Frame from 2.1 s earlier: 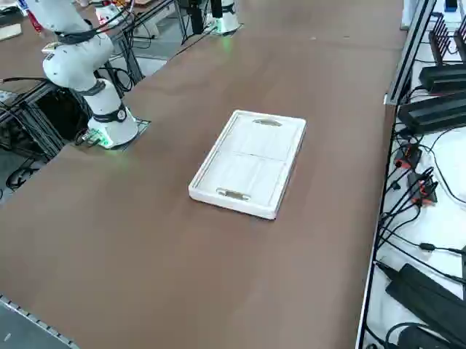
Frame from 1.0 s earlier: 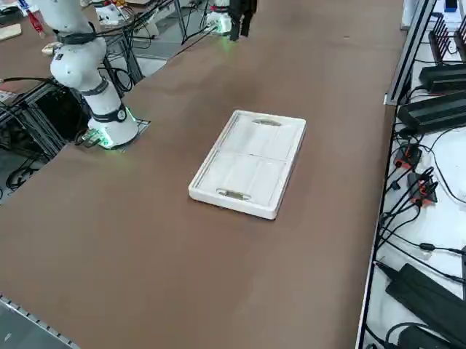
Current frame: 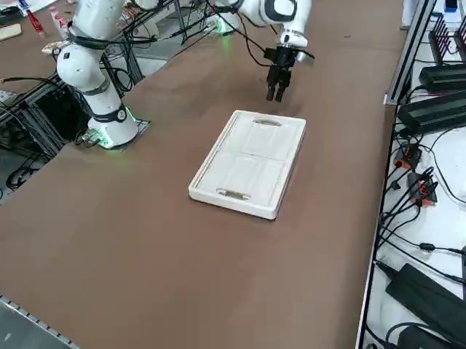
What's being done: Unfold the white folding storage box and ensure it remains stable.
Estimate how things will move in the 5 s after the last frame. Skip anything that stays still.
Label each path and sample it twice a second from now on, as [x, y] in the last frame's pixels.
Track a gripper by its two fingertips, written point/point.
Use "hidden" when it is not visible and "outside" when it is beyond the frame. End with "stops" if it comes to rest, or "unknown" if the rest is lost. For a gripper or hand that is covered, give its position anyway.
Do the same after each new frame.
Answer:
white folding storage box: [248, 164] [248, 164] [248, 164] [248, 164] [248, 164] [248, 164] [247, 160] [246, 156] [246, 151] [248, 148] [250, 146]
gripper: [269, 100]/[278, 101] [270, 112]/[277, 114] [270, 115]/[275, 116] [269, 117]/[273, 118] [268, 119]/[271, 120] [268, 120]/[270, 120] [268, 116]/[269, 117] [267, 103]/[268, 105] [266, 92]/[268, 95] [268, 83]/[269, 87] [273, 76]/[275, 80]

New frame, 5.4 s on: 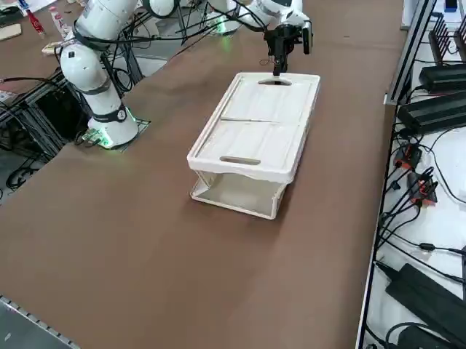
gripper: [276, 76]/[277, 81] [273, 73]/[273, 78] [271, 74]/[270, 79] [271, 73]/[271, 79] [272, 70]/[272, 76] [272, 70]/[272, 76] [272, 65]/[272, 77] [273, 51]/[272, 74] [275, 29]/[273, 52] [277, 49]/[275, 53] [279, 85]/[279, 83]

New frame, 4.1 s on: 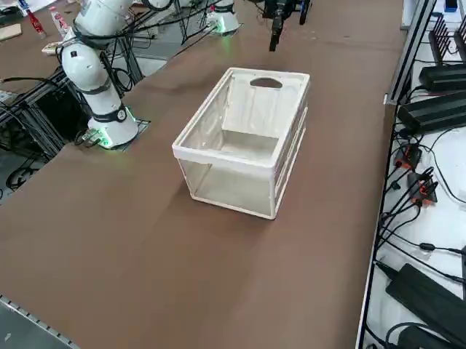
gripper: [275, 30]/[272, 50] [277, 57]/[277, 57] [278, 93]/[279, 92] [273, 110]/[273, 110] [274, 111]/[275, 111] [277, 104]/[278, 104] [273, 111]/[273, 111] [247, 150]/[247, 149] [226, 172]/[226, 172] [217, 184]/[218, 184] [218, 181]/[218, 181]

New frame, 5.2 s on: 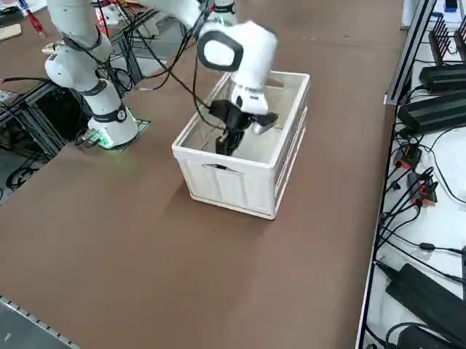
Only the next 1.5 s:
gripper: [223, 162]/[224, 162] [223, 105]/[227, 100] [218, 64]/[234, 47] [205, 37]/[223, 19]

